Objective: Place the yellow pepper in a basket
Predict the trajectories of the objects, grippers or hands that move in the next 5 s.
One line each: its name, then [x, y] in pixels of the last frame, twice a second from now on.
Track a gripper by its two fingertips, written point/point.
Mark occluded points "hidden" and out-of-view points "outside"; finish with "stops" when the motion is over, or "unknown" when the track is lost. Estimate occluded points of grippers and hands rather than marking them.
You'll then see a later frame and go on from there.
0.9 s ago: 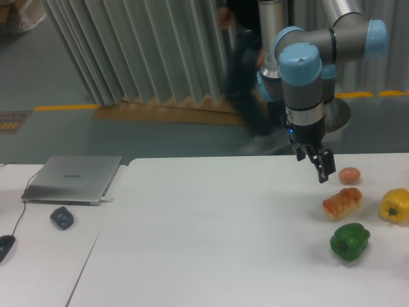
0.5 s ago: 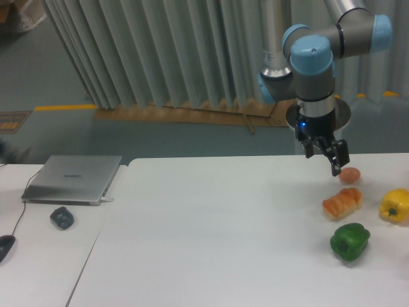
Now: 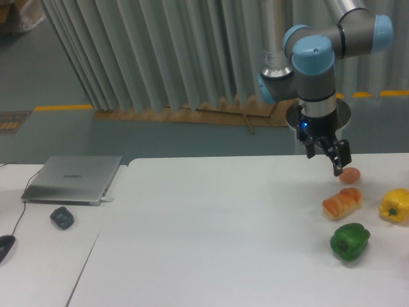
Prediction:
yellow bell pepper: [396, 205] [396, 205] [396, 205] [396, 205] [396, 205] [395, 205] [395, 205] [394, 205] [392, 203] [403, 186] hidden
gripper: [346, 172]/[320, 157] [353, 172]/[326, 157] [395, 181]/[359, 170] outside/[392, 176] outside/[404, 191] outside/[398, 189] outside/[396, 185] outside/[388, 187] outside/[395, 191] outside/[404, 178] outside

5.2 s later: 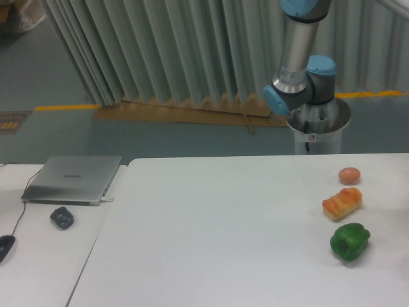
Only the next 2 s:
gripper: outside outside outside outside outside/[403, 159]

